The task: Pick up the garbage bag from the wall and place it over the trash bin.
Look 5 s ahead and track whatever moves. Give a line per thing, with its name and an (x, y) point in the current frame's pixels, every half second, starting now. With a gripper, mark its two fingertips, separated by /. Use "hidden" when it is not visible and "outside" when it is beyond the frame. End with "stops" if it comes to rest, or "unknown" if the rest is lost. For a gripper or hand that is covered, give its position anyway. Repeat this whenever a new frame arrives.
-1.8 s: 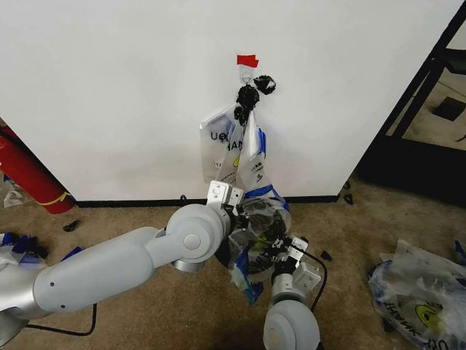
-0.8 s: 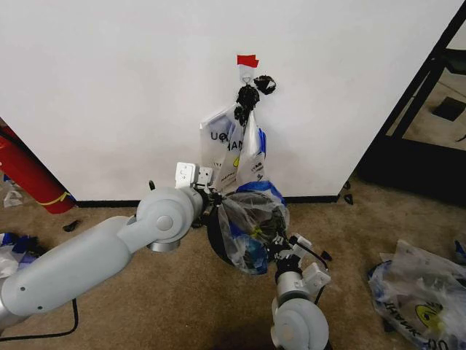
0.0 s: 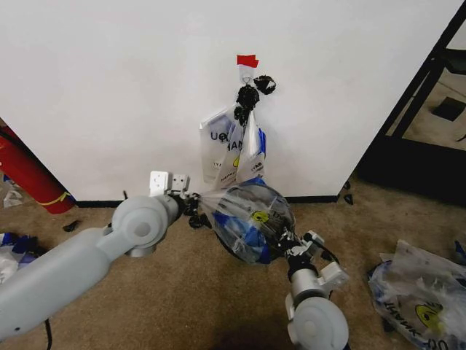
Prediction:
translucent plastic bag with blue edge: (250, 220) (245, 218) (248, 220) (250, 223) (251, 222) (253, 221) (255, 220) (257, 218) (259, 216) stops
black trash bin with red base: (253, 222) (249, 219) (252, 222) (249, 226) (252, 225) (254, 224) (257, 222) (260, 219) (263, 217) stops
robot's left gripper: (194, 195)/(195, 195) (189, 209)/(189, 209) (179, 199)/(196, 201) (228, 217)/(256, 238) (238, 218)/(260, 235) (238, 226)/(245, 232) (241, 232)/(241, 232) (233, 244)/(233, 244) (232, 249)/(232, 249) (226, 248)/(226, 249) (200, 241)/(215, 249)
robot's right gripper: (286, 222)/(286, 222) (281, 220)/(280, 220) (282, 224)/(282, 224) (280, 226)/(280, 226) (283, 225)/(282, 225) (283, 224)/(283, 224) (286, 224)/(285, 224) (295, 221)/(295, 221) stops

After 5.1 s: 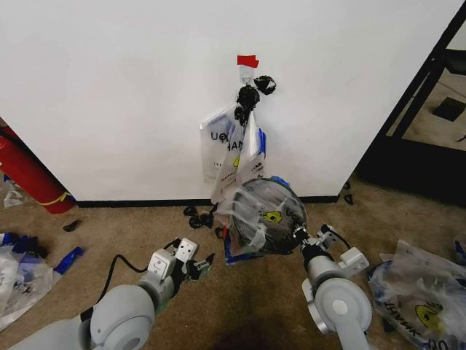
robot's left gripper: (197, 243)/(213, 252) (200, 226)/(224, 237) (249, 219)/(256, 223) (263, 221)/(263, 221) (262, 227)/(263, 227) (263, 232)/(263, 232) (264, 222)/(264, 222) (261, 222)/(262, 222) (263, 217)/(263, 217) (254, 216)/(254, 216) (264, 219)/(264, 219)

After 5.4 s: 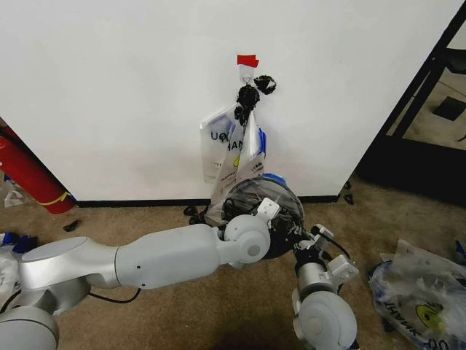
robot's left gripper: (267, 221)/(267, 221) (261, 221)/(261, 221) (277, 209)/(278, 210) (268, 210)/(268, 210) (258, 211)/(258, 211) (258, 211)/(258, 211) (260, 212)/(260, 212) (268, 218)/(268, 218) (259, 218)/(259, 218) (254, 217)/(254, 217) (256, 215)/(256, 215)

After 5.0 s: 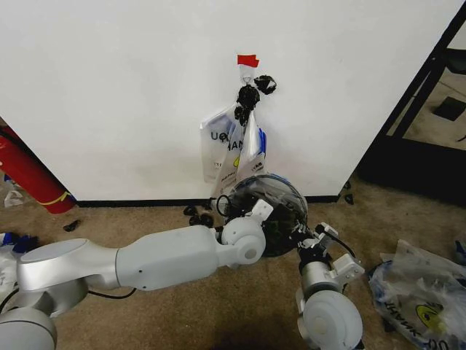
robot's left gripper: (256, 215)/(256, 215) (267, 217)/(267, 217) (258, 215)/(258, 215) (261, 214)/(261, 214) (259, 216)/(259, 216) (254, 210)/(254, 210) (264, 217)/(264, 217) (254, 217)/(254, 217) (262, 219)/(262, 219) (266, 222)/(266, 222) (278, 214)/(286, 220)

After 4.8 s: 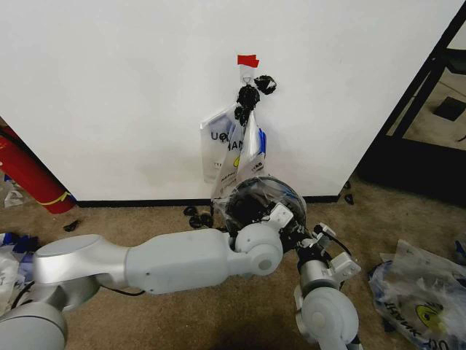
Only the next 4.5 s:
translucent plastic bag with blue edge: (261, 217) (250, 220) (239, 229) (227, 239) (222, 241) (220, 239) stops
black trash bin with red base: (265, 218) (254, 221) (243, 230) (231, 239) (226, 241) (224, 241) stops
robot's left gripper: (271, 218)/(272, 218) (251, 198)/(268, 206) (176, 196)/(209, 201) (119, 208)/(155, 207) (107, 218)/(144, 214) (114, 222)/(150, 217) (123, 224)/(159, 220) (180, 226)/(214, 232) (136, 221)/(172, 219) (124, 226)/(160, 222)
robot's right gripper: (297, 217)/(297, 217) (285, 220)/(285, 220) (261, 225)/(261, 225) (256, 230)/(256, 230) (254, 232)/(253, 232) (261, 235)/(249, 228) (267, 239)/(247, 228) (266, 238)/(247, 227) (320, 214)/(291, 210) (368, 231)/(328, 228)

